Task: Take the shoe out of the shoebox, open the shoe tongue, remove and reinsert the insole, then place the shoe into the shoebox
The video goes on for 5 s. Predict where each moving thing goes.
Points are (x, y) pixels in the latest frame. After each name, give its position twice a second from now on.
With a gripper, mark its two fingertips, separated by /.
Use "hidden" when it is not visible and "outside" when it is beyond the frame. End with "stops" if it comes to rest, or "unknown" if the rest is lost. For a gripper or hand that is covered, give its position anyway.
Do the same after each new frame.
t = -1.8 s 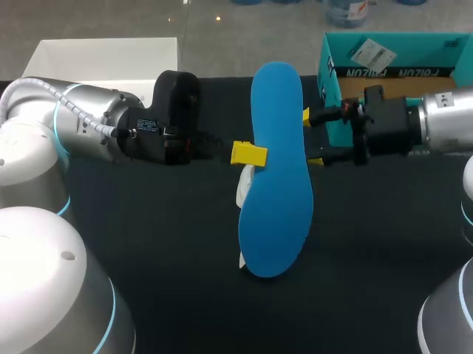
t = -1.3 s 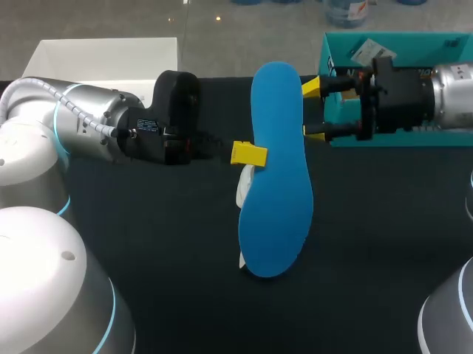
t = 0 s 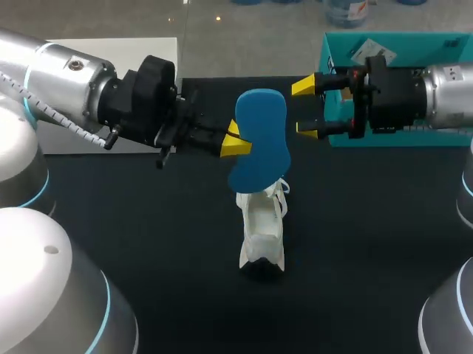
blue and black insole: (261, 141) (258, 146) (260, 146) (264, 142) (277, 138) (283, 138) (277, 146) (269, 151) (264, 151) (261, 151) (265, 148)
robot's left gripper: (251, 144)/(250, 146) (249, 145)/(249, 148) (248, 147)/(248, 149) (255, 141)/(254, 143) (275, 137)/(274, 139) (273, 141)/(272, 144) (267, 118)/(245, 141) (272, 99)/(234, 121) (274, 87)/(228, 99) (284, 91)/(233, 95) (290, 88)/(239, 93)
robot's right gripper: (292, 93)/(297, 126) (292, 92)/(296, 125) (292, 92)/(296, 125) (291, 92)/(296, 125) (288, 100)/(291, 125) (290, 116)/(290, 118) (283, 127)/(284, 129) (274, 133)/(275, 135) (270, 133)/(270, 135) (266, 133)/(267, 134) (265, 134)/(266, 135)

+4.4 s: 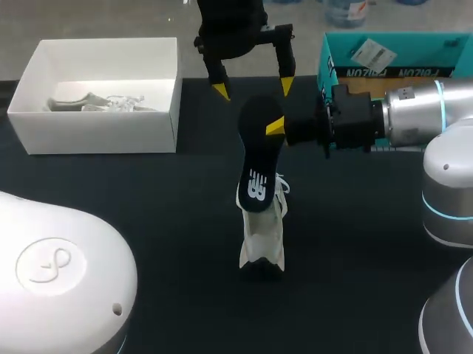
blue and black insole: (260, 151) (264, 149) (268, 146) (271, 143) (271, 141) (271, 138) (271, 137) (271, 139) (271, 142) (269, 143) (267, 144)
robot's left gripper: (283, 91)/(233, 96) (287, 90)/(236, 95) (284, 95)/(237, 108) (267, 100)/(231, 125) (264, 108)/(249, 128) (271, 115)/(267, 127) (273, 125)/(273, 127) (273, 129)/(273, 132) (271, 127)/(271, 130) (268, 132)/(267, 134) (265, 128)/(265, 131)
robot's right gripper: (267, 132)/(267, 134) (265, 133)/(266, 135) (270, 132)/(270, 133) (280, 123)/(280, 125) (284, 118)/(284, 120) (280, 117)/(280, 119) (279, 118)/(279, 120) (290, 117)/(292, 145) (314, 131)/(320, 168) (325, 142)/(338, 179) (334, 158)/(348, 193)

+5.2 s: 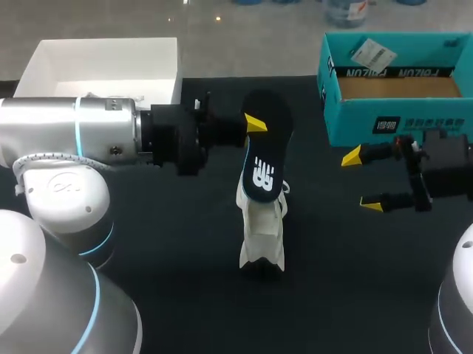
blue and black insole: (266, 145) (264, 163) (261, 182) (259, 201) (251, 226) (255, 233) (261, 228) (259, 224) stops
robot's left gripper: (265, 128)/(264, 131) (265, 128)/(264, 131) (274, 149)/(274, 153) (257, 191)/(256, 195) (244, 214)/(243, 217) (251, 228)/(250, 231) (259, 221)/(259, 224) (260, 210)/(259, 213) (249, 219)/(248, 222) (255, 211)/(254, 215) (252, 215)/(251, 218)
robot's right gripper: (343, 165)/(360, 199) (368, 168)/(385, 204) stops

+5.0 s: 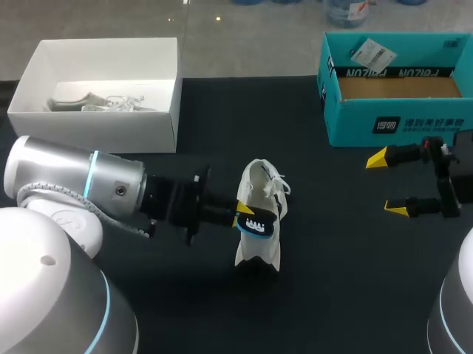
blue and black insole: (257, 221) (268, 218) (279, 217) (289, 226) (293, 218) (276, 221) (272, 227) (271, 228) (266, 226) (265, 223) (267, 219)
robot's left gripper: (252, 215)/(251, 218) (261, 211)/(260, 214) (277, 214)/(276, 218) (286, 220)/(285, 223) (289, 212)/(289, 215) (272, 218)/(272, 221) (265, 225)/(265, 228) (267, 224)/(267, 228) (265, 229)/(264, 232) (265, 221)/(265, 224) (263, 218)/(263, 221)

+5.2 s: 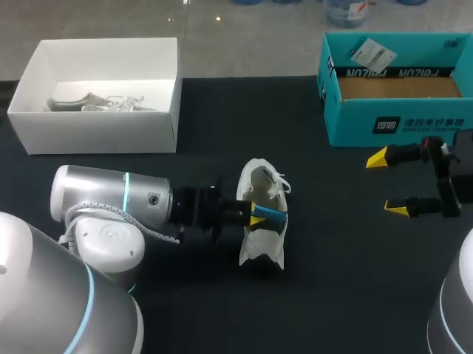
robot's left gripper: (264, 215)/(264, 218) (266, 208)/(265, 221) (265, 220)/(264, 223) (266, 215)/(265, 217) (273, 208)/(271, 220) (266, 221)/(266, 224) (276, 211)/(275, 220) (269, 214)/(268, 220) (269, 217)/(269, 220) (274, 202)/(271, 220) (262, 217)/(261, 220)

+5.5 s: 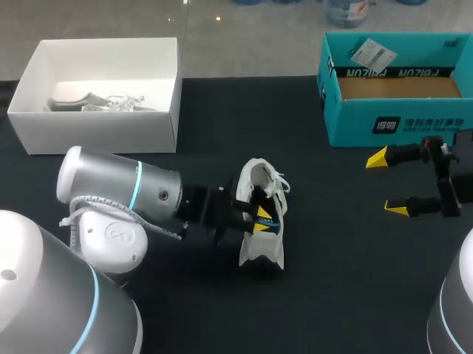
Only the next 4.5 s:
robot's left gripper: (269, 220)/(268, 226) (269, 189)/(261, 219) (262, 200)/(261, 201) (255, 199)/(254, 200) (262, 204)/(261, 204) (266, 206)/(265, 206) (259, 213)/(258, 213) (260, 230)/(260, 230) (266, 241)/(265, 241) (257, 242)/(257, 242)

